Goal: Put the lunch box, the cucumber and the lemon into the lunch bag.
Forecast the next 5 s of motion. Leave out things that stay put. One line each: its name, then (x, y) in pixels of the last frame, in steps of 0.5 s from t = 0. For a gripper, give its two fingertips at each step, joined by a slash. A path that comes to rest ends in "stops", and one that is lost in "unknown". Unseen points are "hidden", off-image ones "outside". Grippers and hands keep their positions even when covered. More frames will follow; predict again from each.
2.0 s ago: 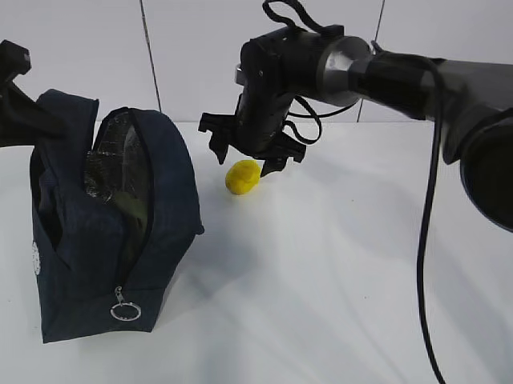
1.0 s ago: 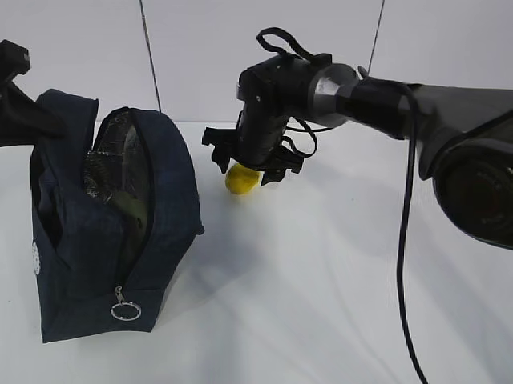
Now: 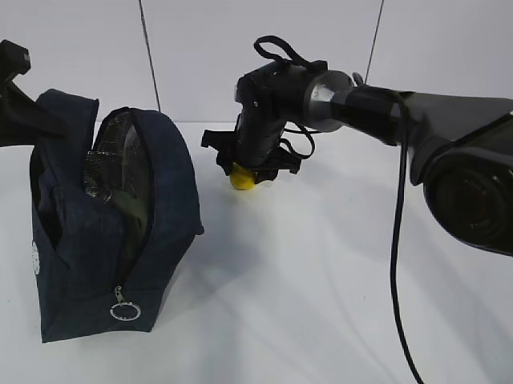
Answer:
yellow lemon: (243, 174) (245, 175) (245, 175) (246, 176) (246, 177) (246, 177) (249, 179) (255, 174) (261, 154) (250, 134) (223, 73)
robot's right gripper: (233, 168)/(258, 176) (238, 156)/(264, 162) (236, 163)/(262, 169) (236, 165)/(262, 170) (236, 166)/(262, 171) (238, 167)/(260, 171) (241, 171)/(264, 175) (245, 166)/(268, 168) (250, 149)/(274, 150) (240, 126)/(265, 128) (215, 65)/(243, 70)

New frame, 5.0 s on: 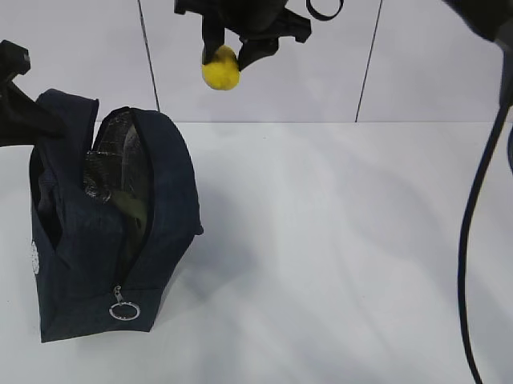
yellow lemon: (220, 68) (147, 47) (130, 136) (128, 156) (127, 205) (127, 253) hidden hidden hidden hidden hidden
robot's right gripper: (211, 59)/(240, 65) (132, 31)/(170, 40) (112, 127)/(153, 126) (106, 132)/(146, 132) (93, 161)/(139, 160) (87, 126)/(135, 124) (144, 42)/(189, 45) (195, 119)/(236, 113) (211, 150)/(250, 147) (240, 210)/(276, 200) (206, 144)/(237, 154)

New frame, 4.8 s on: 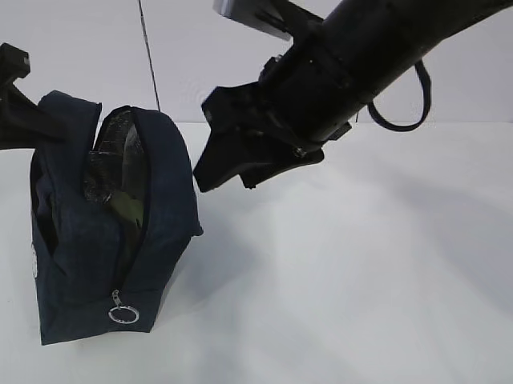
navy lunch bag: (111, 218) (111, 220) (111, 220) (112, 221) (113, 222) (143, 215) (182, 206) (221, 196) (243, 193) (258, 192) (272, 191)
robot's left gripper: (63, 136)/(65, 135) (65, 139)/(66, 138) (65, 140)/(66, 139) (65, 140)/(66, 139) (66, 142)/(67, 141) (81, 129)/(82, 128) (137, 132)/(138, 131) (168, 124)/(169, 123) (202, 121)/(203, 119) (221, 108)/(222, 107) (229, 121)/(230, 120)
robot's right gripper: (204, 176)/(242, 174) (215, 126)/(240, 137) (192, 135)/(213, 147) (166, 142)/(186, 153) (162, 149)/(168, 152) (175, 139)/(176, 140) (206, 133)/(207, 133) (256, 118)/(257, 118) (291, 116)/(292, 116) (299, 117)/(301, 117) (306, 122)/(307, 122)

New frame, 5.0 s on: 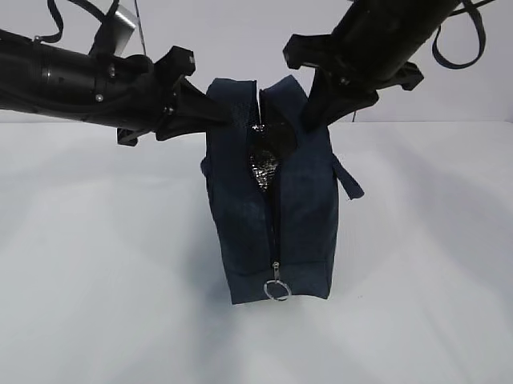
navy lunch bag: (273, 191) (274, 197) (274, 202) stops
robot's left gripper: (228, 121)/(230, 120) (217, 119)/(222, 114) (210, 136)/(235, 114) (184, 95)/(212, 70) (137, 118)/(167, 101) outside outside outside stops
robot's right gripper: (305, 123)/(307, 123) (297, 134)/(299, 134) (285, 134)/(316, 136) (294, 108)/(339, 109) (320, 65)/(370, 71) (395, 142)/(450, 145) outside outside outside (502, 272)/outside (449, 312)/(495, 296)

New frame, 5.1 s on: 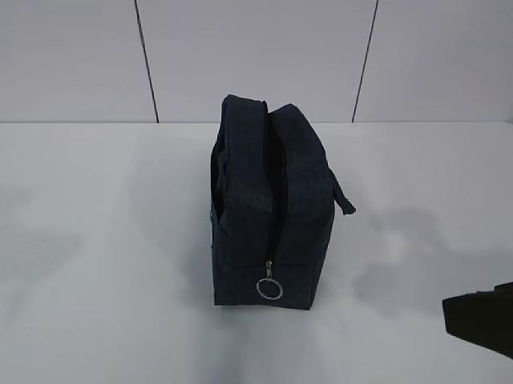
robot's right gripper: (445, 322)/(489, 305) (404, 330)/(446, 308) outside/(353, 355) outside/(322, 362) (266, 367)/(313, 333) (249, 325)/(304, 299) (239, 363)/(295, 331) (234, 377)/(288, 339) (243, 351)/(296, 315) (249, 318)/(299, 293) (250, 314)/(298, 289)

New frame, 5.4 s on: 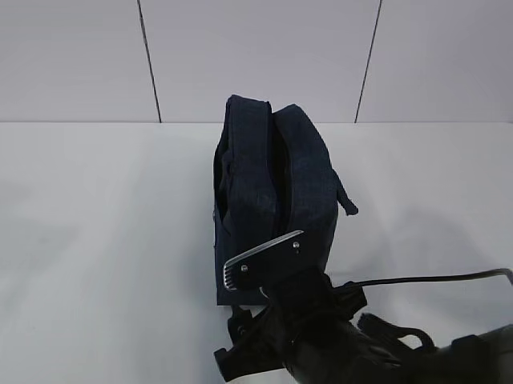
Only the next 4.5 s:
navy lunch bag: (274, 205) (274, 205) (274, 205) (274, 205) (273, 205) (274, 204) (279, 201) (266, 205) (256, 205) (248, 210)
robot's right gripper: (241, 316)/(287, 291) (245, 304)/(281, 286) (244, 303)/(272, 289) (254, 292)/(265, 287) (257, 302)/(258, 301) (267, 301)/(269, 300) (284, 263)/(285, 261) (251, 214)/(253, 213) (196, 200)/(198, 198) (186, 176)/(188, 175)

